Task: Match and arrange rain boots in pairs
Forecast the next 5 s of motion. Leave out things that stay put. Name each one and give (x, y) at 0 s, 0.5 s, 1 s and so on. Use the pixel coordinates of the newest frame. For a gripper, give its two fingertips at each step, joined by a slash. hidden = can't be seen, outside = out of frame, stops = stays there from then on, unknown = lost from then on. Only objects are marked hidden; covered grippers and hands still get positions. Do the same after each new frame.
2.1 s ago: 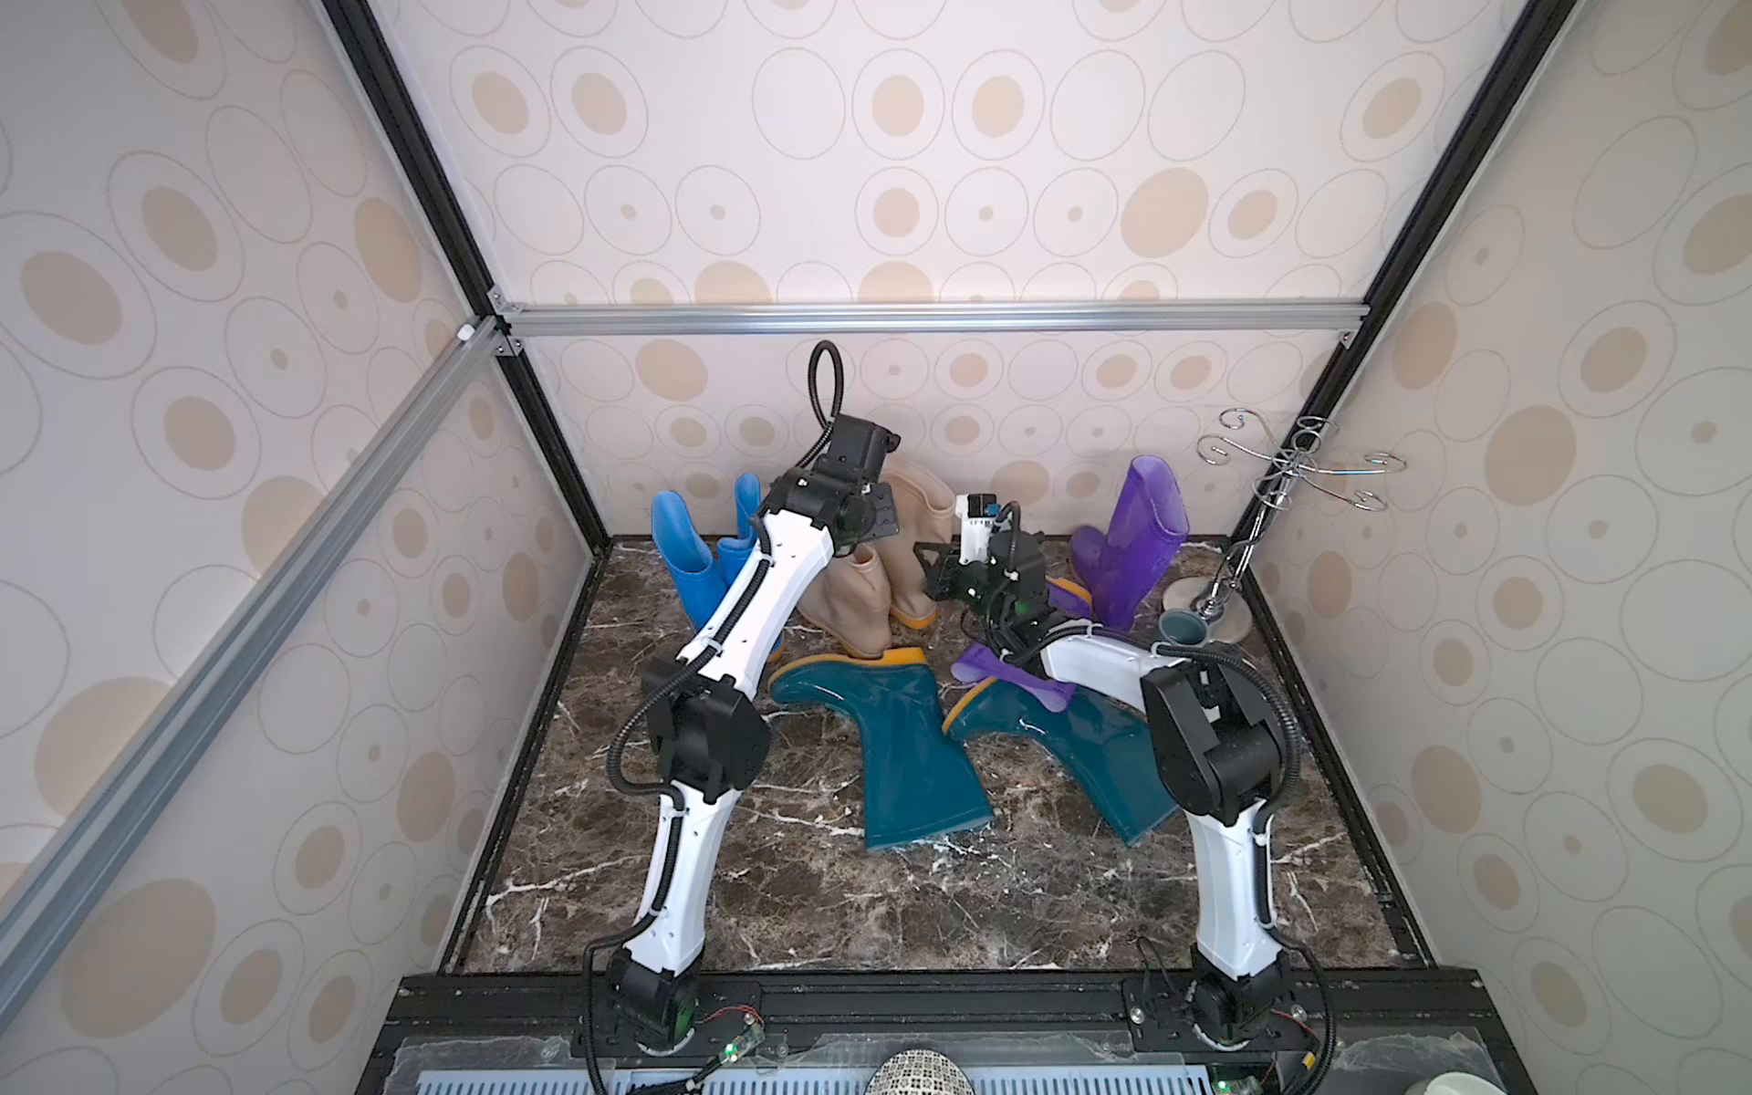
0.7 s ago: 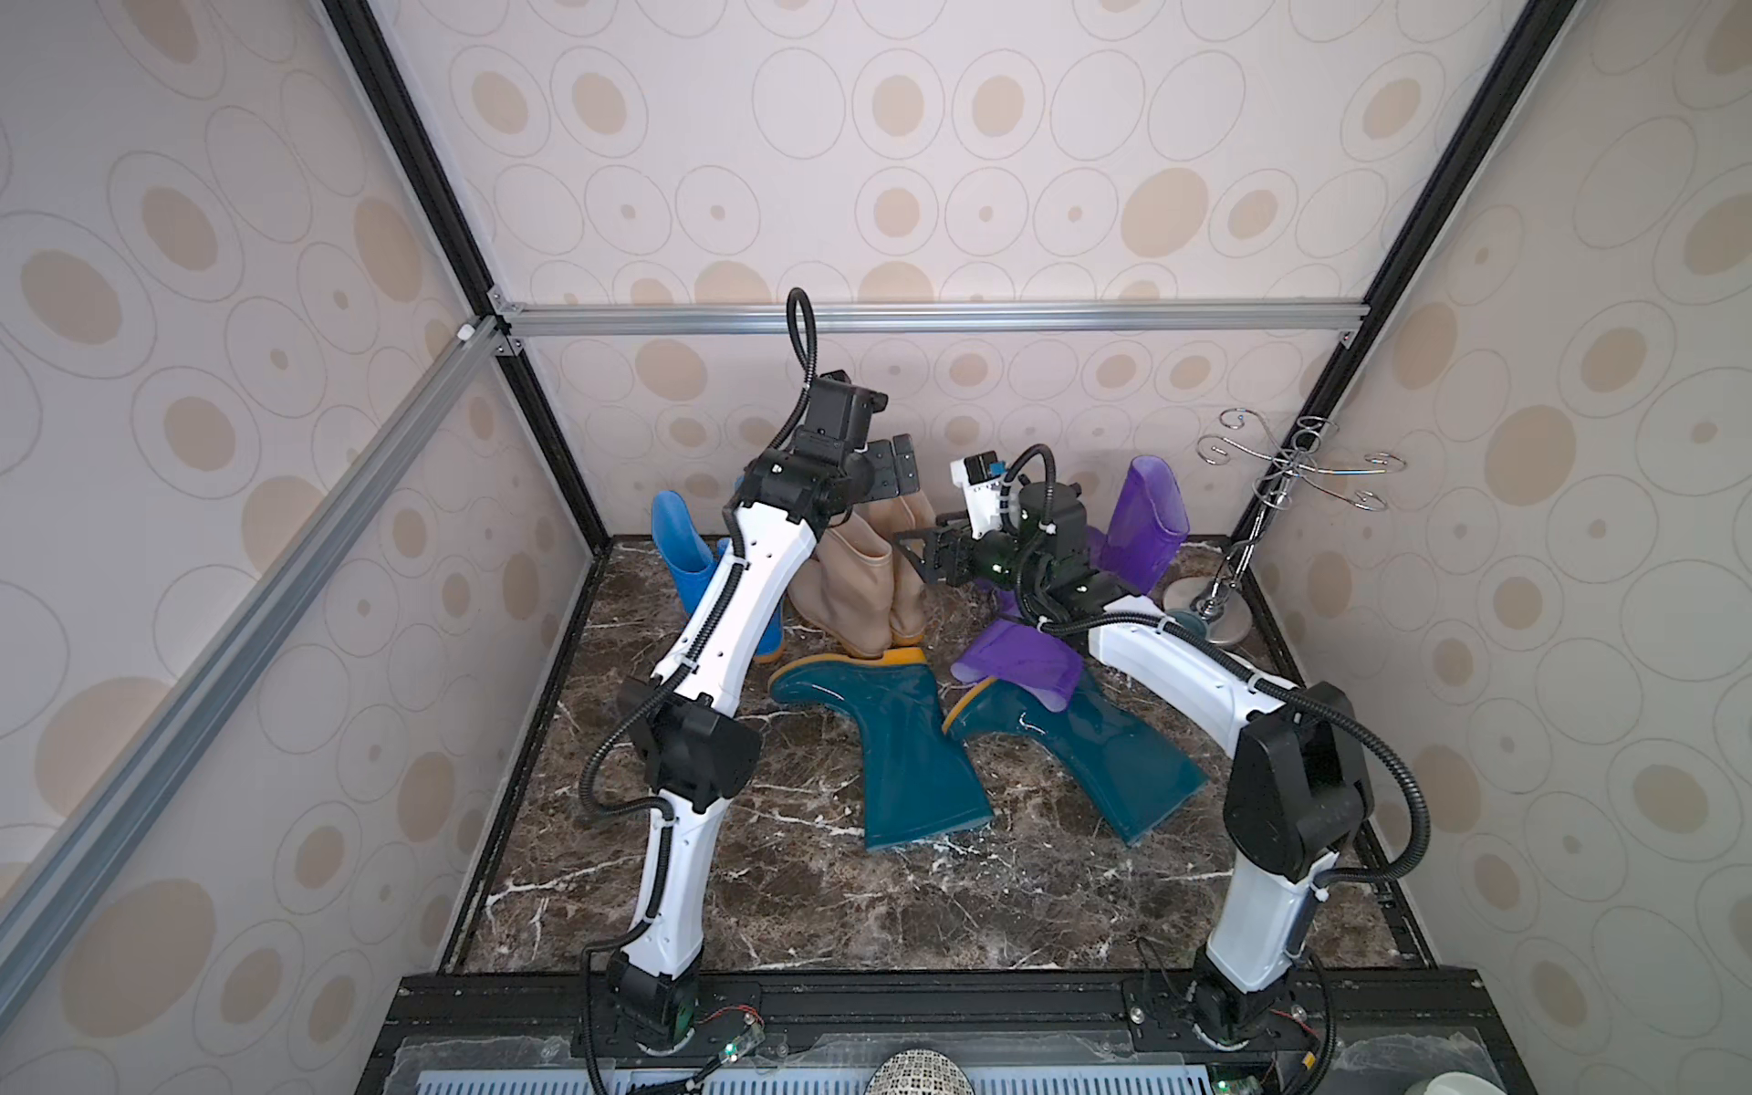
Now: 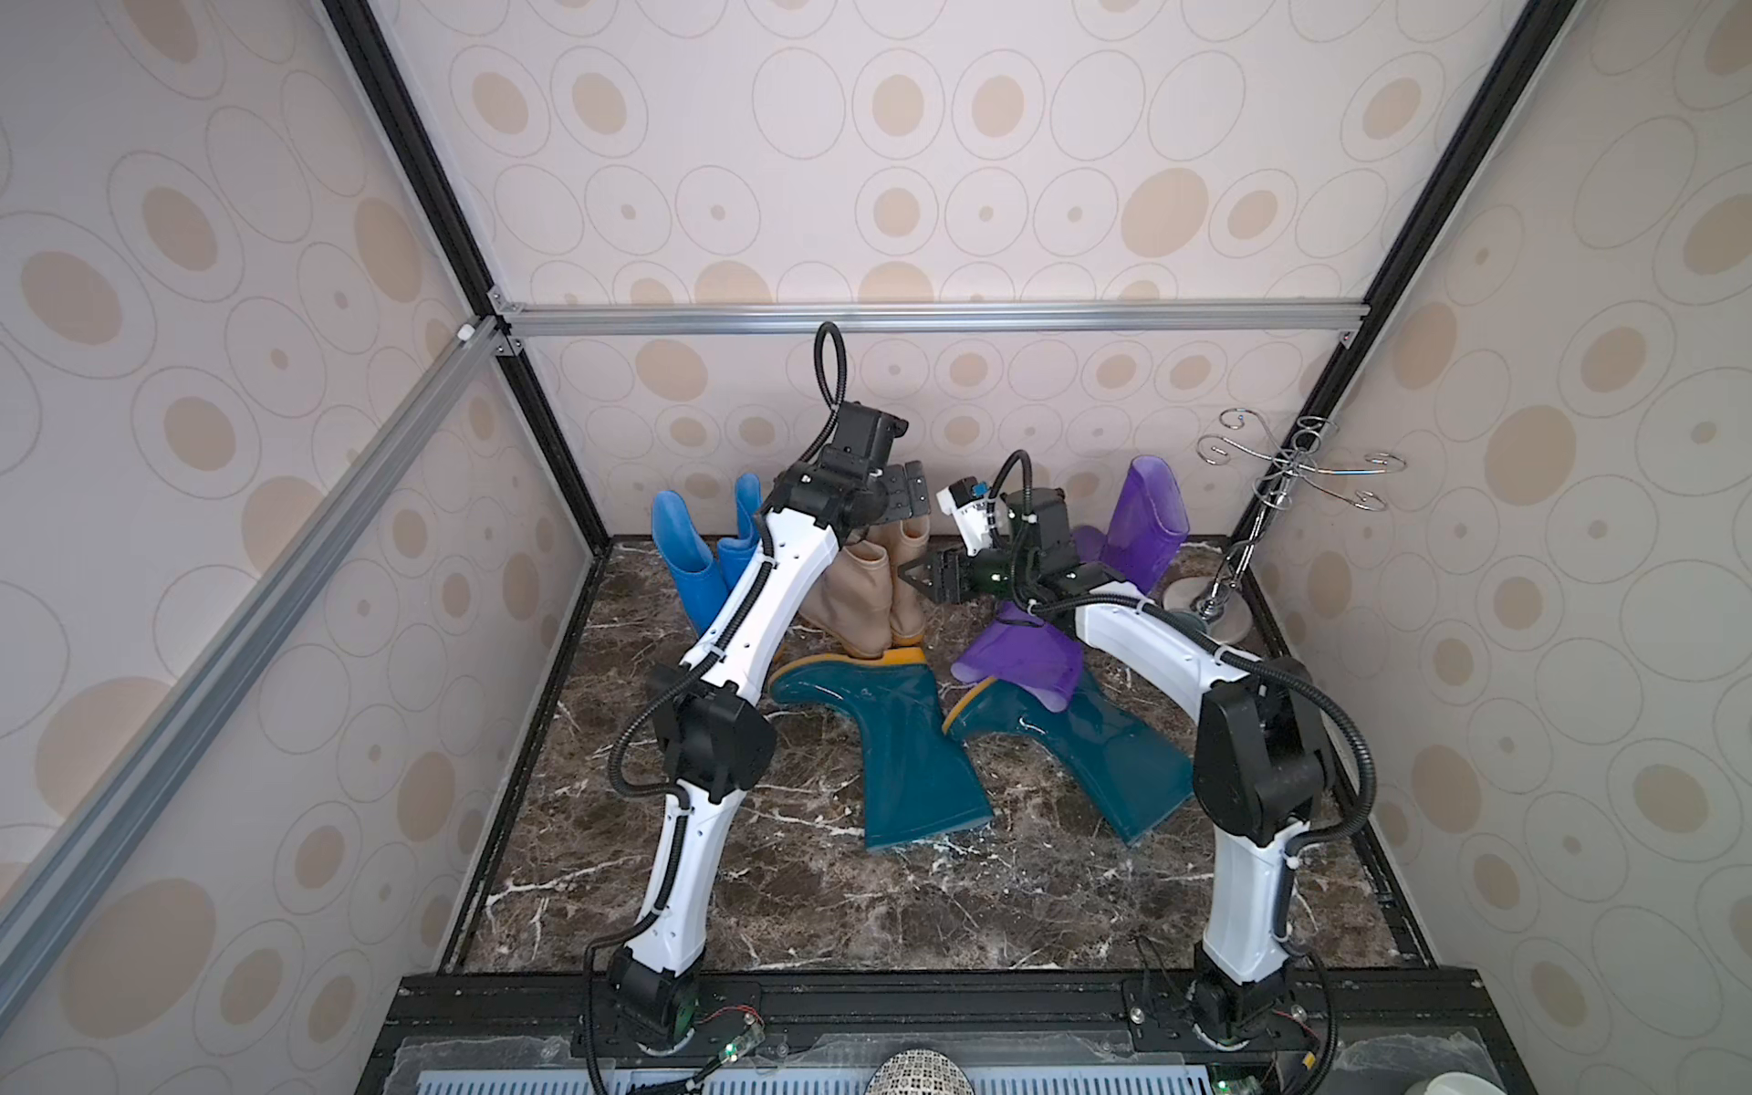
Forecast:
beige rain boot: (849, 594) (849, 594) (849, 592) (847, 588) (844, 579) (840, 569) (832, 558) stops
beige rain boot: (903, 569) (903, 569) (902, 569) (898, 568) (890, 564) (883, 561) stops
left gripper: (909, 523)/(928, 509) (912, 523)/(931, 509) (906, 531)/(926, 519) (900, 536)/(919, 525) (891, 534)/(909, 524) (881, 532)/(898, 523) (871, 531)/(887, 523) (859, 533)/(875, 525) (855, 529)/(873, 521) (867, 500)/(886, 489) (908, 521)/(918, 477)
right gripper: (903, 586)/(898, 567) (903, 589)/(898, 569) (898, 590)/(893, 573) (887, 591)/(881, 574) (866, 589)/(860, 571) (845, 587)/(839, 568) (827, 586)/(821, 567) (822, 597)/(816, 578) (858, 597)/(846, 567) (931, 610)/(920, 579) (1030, 699)/(1015, 662)

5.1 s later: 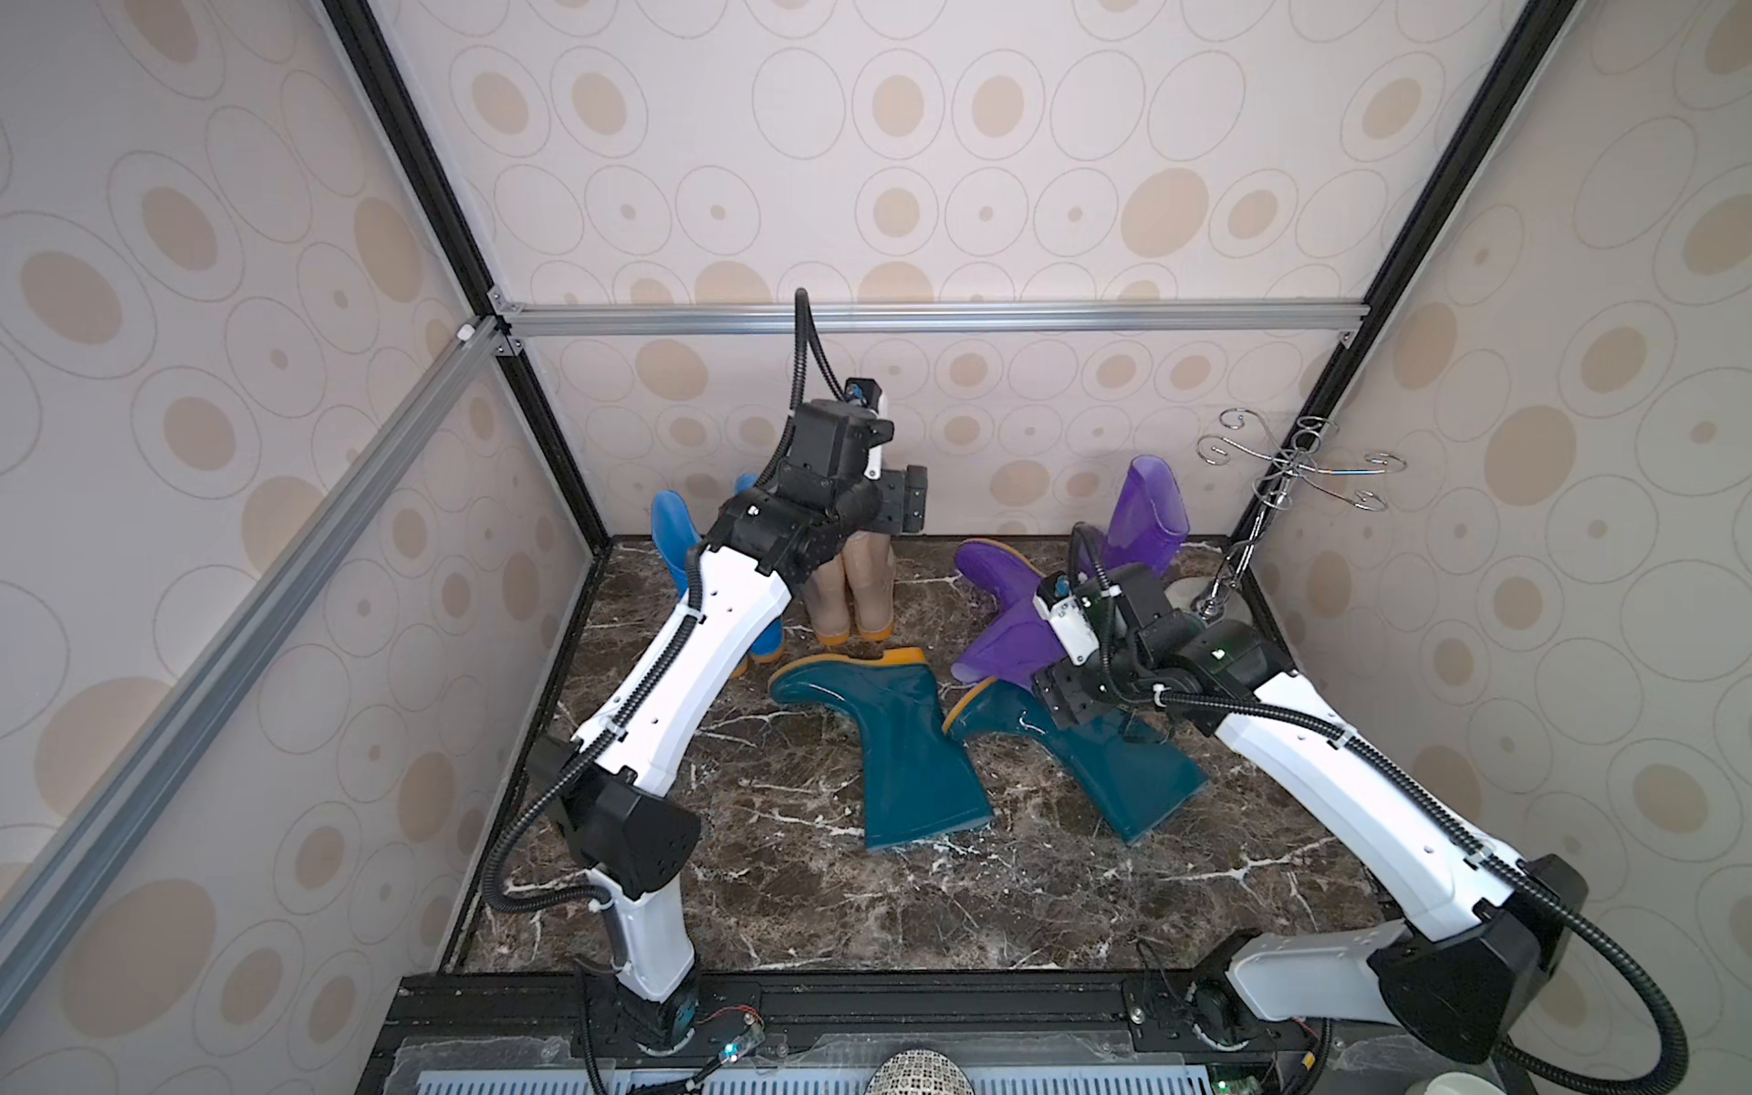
purple rain boot: (1024, 624) (1024, 624) (1020, 617) (1010, 583) (990, 583) (984, 589) (999, 597) (1002, 594) (1005, 586) (1004, 567) (1003, 567)
left gripper: (917, 528)/(925, 476) (931, 597)/(939, 547) (930, 595)/(939, 546) (928, 583)/(936, 534) (927, 598)/(936, 551) (917, 616)/(925, 569) (921, 613)/(929, 567) (936, 613)/(942, 570) (930, 616)/(938, 572) (919, 621)/(927, 577) (916, 627)/(924, 581)
right gripper: (1051, 720)/(1035, 682) (1029, 728)/(1007, 695) (1035, 709)/(1019, 690) (1040, 630)/(1026, 610) (1026, 573)/(1015, 551) (1020, 549)/(1012, 530) (1008, 566)/(1000, 547) (1013, 563)/(1005, 544) (1022, 551)/(1014, 532) stops

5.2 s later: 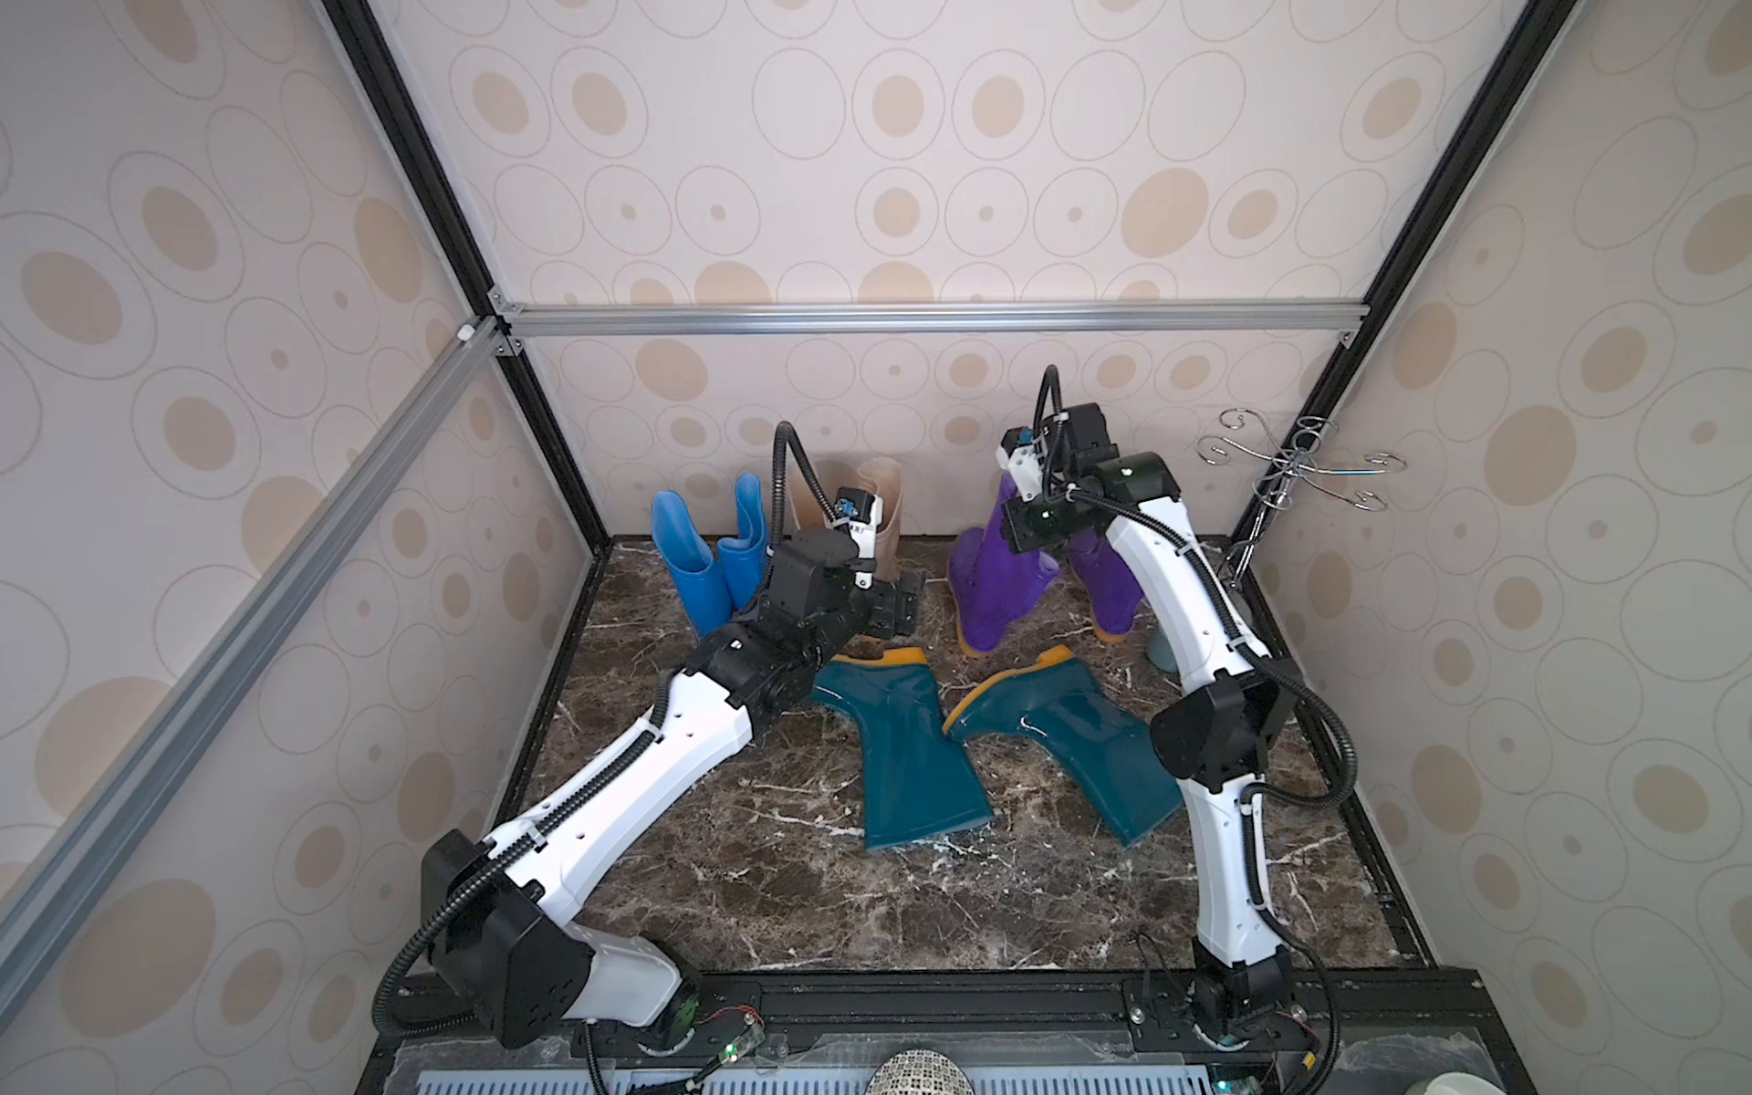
purple rain boot: (1131, 547) (1131, 547) (1131, 547) (1131, 547) (1131, 547) (1129, 547) (1124, 550) (1109, 554) (1075, 554) (1027, 541) (1017, 547)
left gripper: (914, 630)/(923, 583) (914, 630)/(923, 583) (914, 630)/(923, 583) (919, 633)/(927, 586) (946, 642)/(955, 593) (965, 641)/(976, 591) (965, 634)/(976, 585) (953, 633)/(962, 584) stops
right gripper: (1016, 539)/(1010, 520) (990, 542)/(983, 520) (972, 538)/(962, 508) (1009, 531)/(996, 487) (1102, 558)/(1093, 510) (1135, 572)/(1129, 530) (1126, 557)/(1121, 525) (1117, 544)/(1111, 522) (1084, 544)/(1079, 522) (1045, 534)/(1039, 512) (1027, 537)/(1021, 515)

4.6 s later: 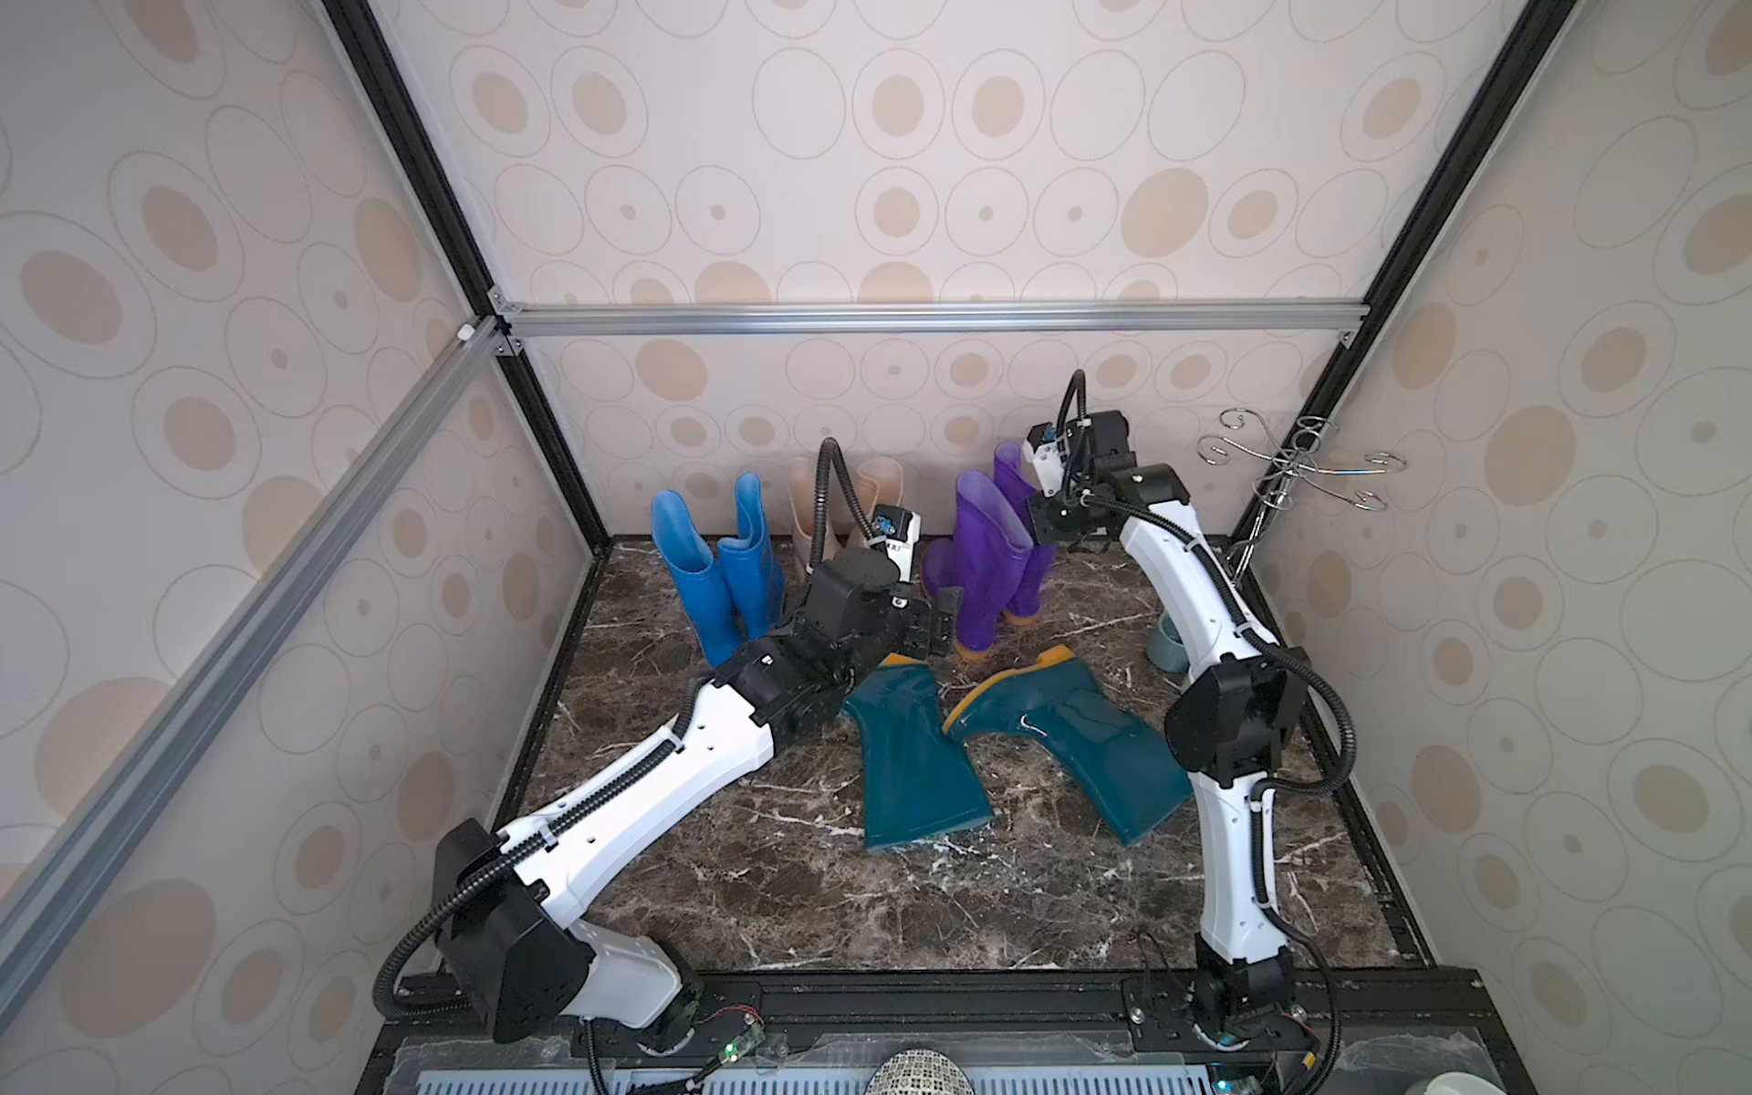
purple rain boot: (980, 561) (973, 561) (972, 561) (972, 561) (969, 561) (959, 558) (940, 549) stops
purple rain boot: (1021, 537) (1017, 550) (1022, 564) (1024, 567) (1022, 567) (1011, 563) (988, 555) stops
left gripper: (947, 641)/(955, 594) (952, 645)/(960, 599) (953, 646)/(961, 600) (953, 646)/(961, 600) (956, 644)/(964, 596) (955, 644)/(964, 595) (946, 646)/(957, 596) (938, 648)/(947, 599) (936, 658)/(945, 610) (938, 673)/(947, 628) (947, 685)/(957, 642)
right gripper: (1038, 531)/(1032, 509) (1024, 538)/(1018, 516) (1025, 550)/(1020, 522) (1029, 520)/(1019, 477) (1007, 532)/(998, 487) (983, 543)/(975, 500) (962, 533)/(956, 492) (952, 518)/(944, 475) (1024, 528)/(1014, 477) (1093, 706)/(1087, 654) (1110, 774)/(1105, 727)

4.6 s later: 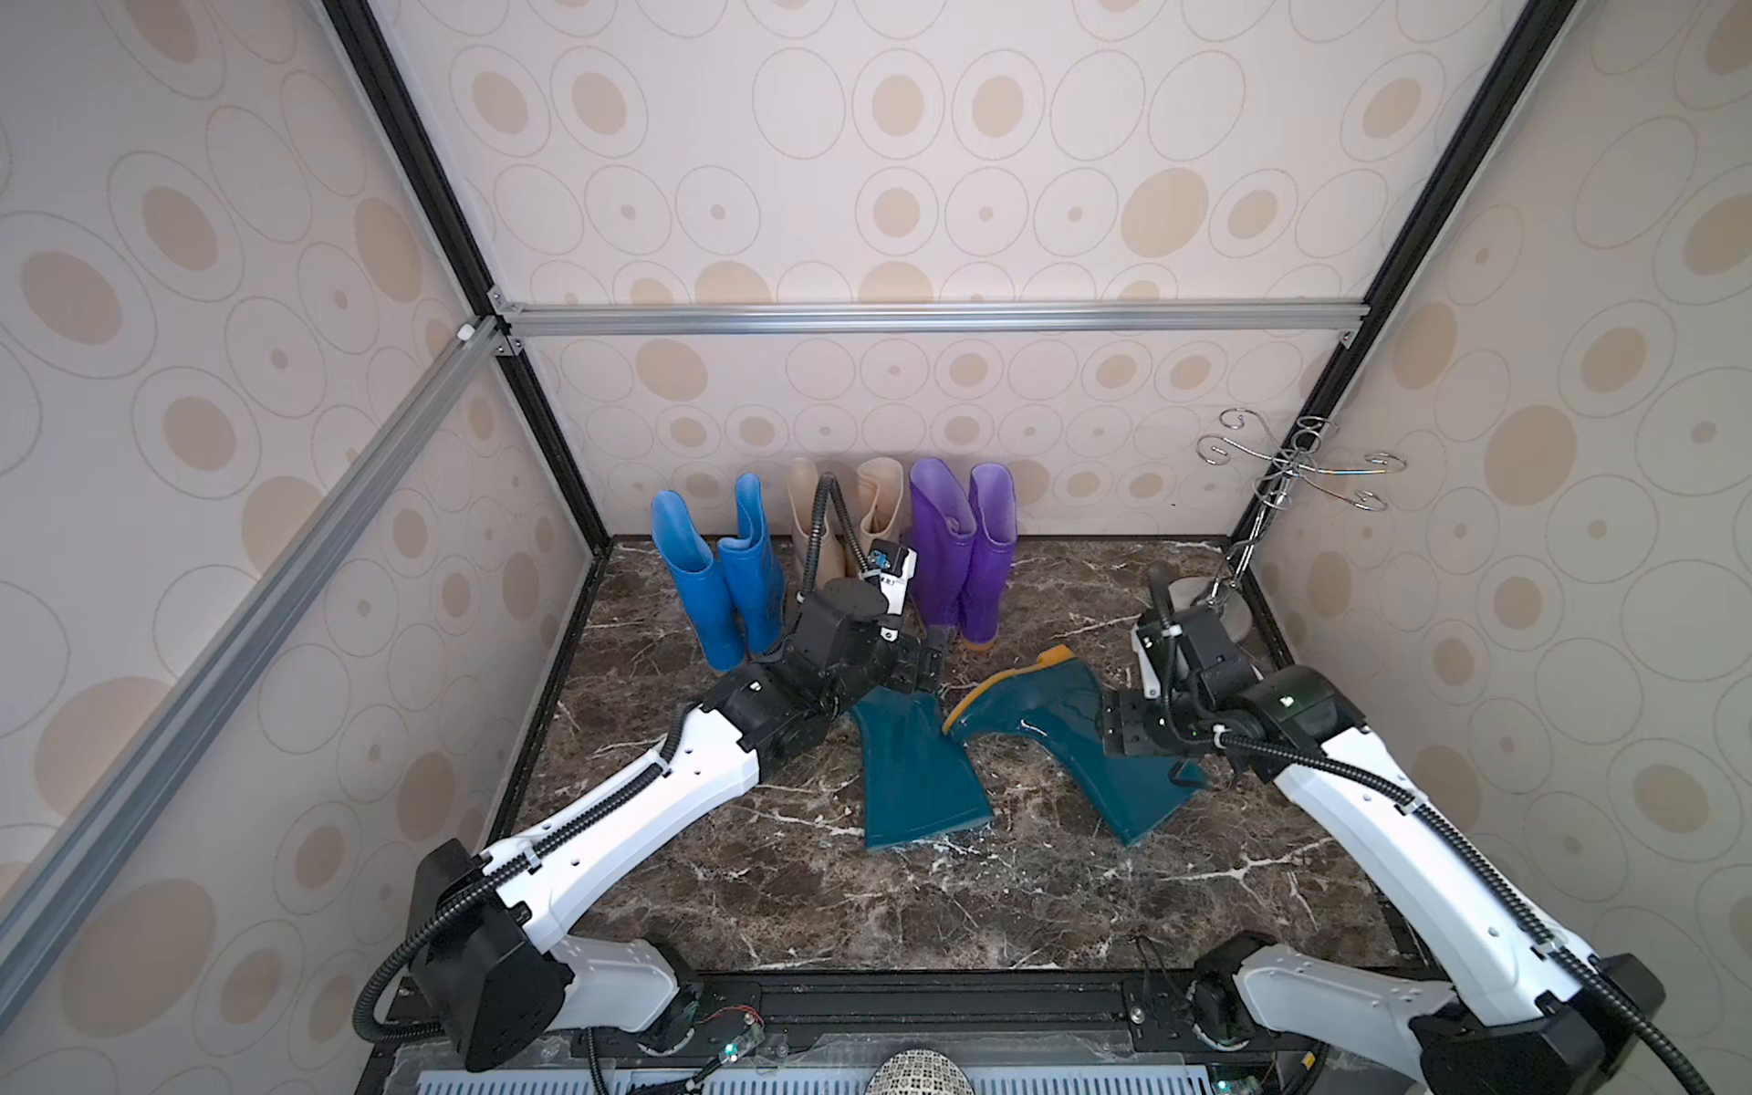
teal rain boot: (1087, 742) (1086, 740) (1085, 738) (1085, 734) (1087, 727) (1088, 721) stops
left gripper: (939, 676)/(947, 632) (949, 688)/(960, 645) (960, 699)/(972, 658) (980, 715)/(993, 675) (1015, 738)/(1026, 700) (1050, 761)/(1059, 724) (1071, 775)/(1080, 738) (1074, 764)/(1081, 727) (1080, 746)/(1086, 711) stops
right gripper: (1106, 750)/(1100, 698) (1111, 781)/(1106, 734) (1117, 811)/(1111, 770) (1117, 815)/(1112, 778) (1111, 778)/(1106, 746) (1104, 742)/(1101, 714) (1099, 720)/(1097, 695) (1104, 712)/(1100, 687) (1127, 695)/(1122, 668) (1152, 703)/(1144, 677) (1164, 742)/(1151, 720)

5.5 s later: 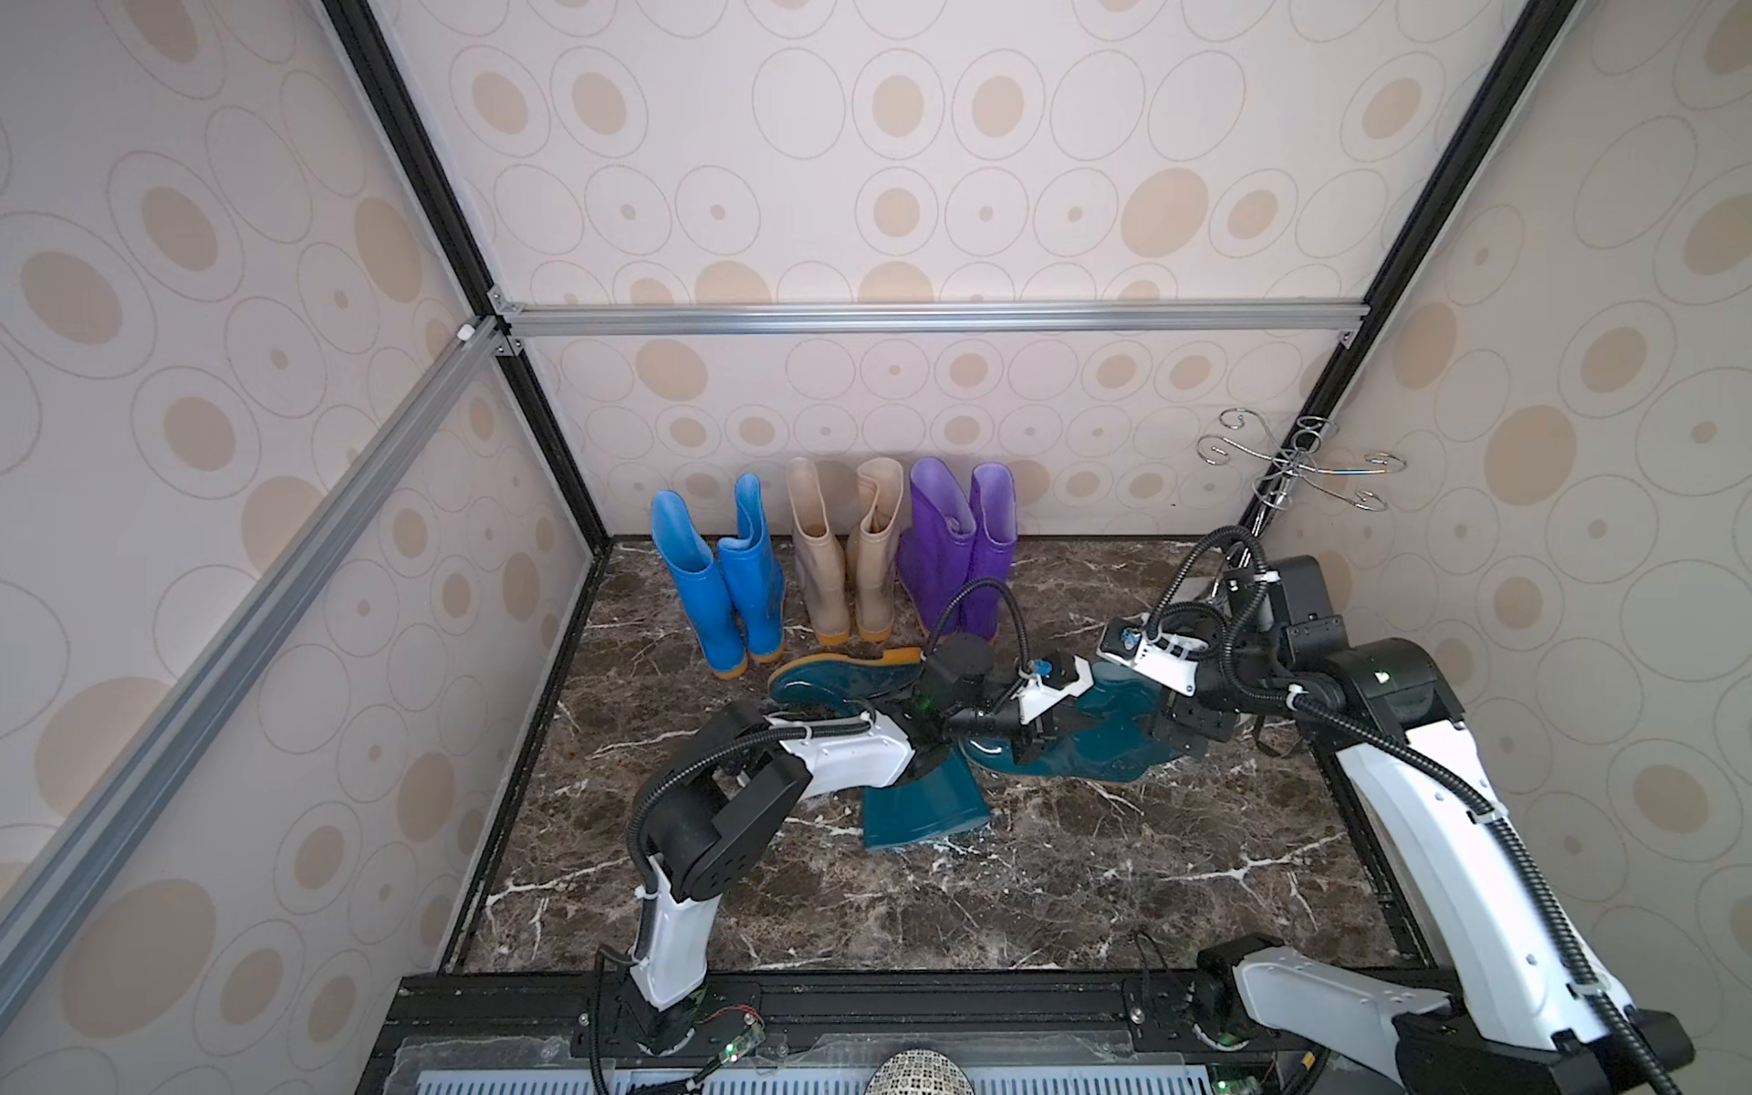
teal rain boot: (1100, 725) (1111, 725) (1114, 731) (1114, 707) (1090, 711) (1057, 721) (1036, 722) (1025, 717) (1022, 713) stops
left gripper: (1076, 742)/(1081, 706) (1079, 745)/(1084, 712) (1087, 745)/(1090, 717) (1031, 701)/(1048, 667) (958, 699)/(974, 660) (897, 742)/(910, 702) (880, 778)/(892, 741) (886, 794)/(896, 758) (880, 791)/(886, 766) (874, 757)/(879, 738) (878, 739)/(883, 720)
right gripper: (1155, 731)/(1142, 709) (1152, 701)/(1139, 679) (1152, 695)/(1139, 673) (1152, 664)/(1141, 642) (1121, 658)/(1113, 636) (1088, 662)/(1082, 640) (1064, 661)/(1059, 639) (1043, 655)/(1040, 631) (1034, 659)/(1029, 621) (1050, 719)/(1025, 673) (988, 819)/(969, 773)

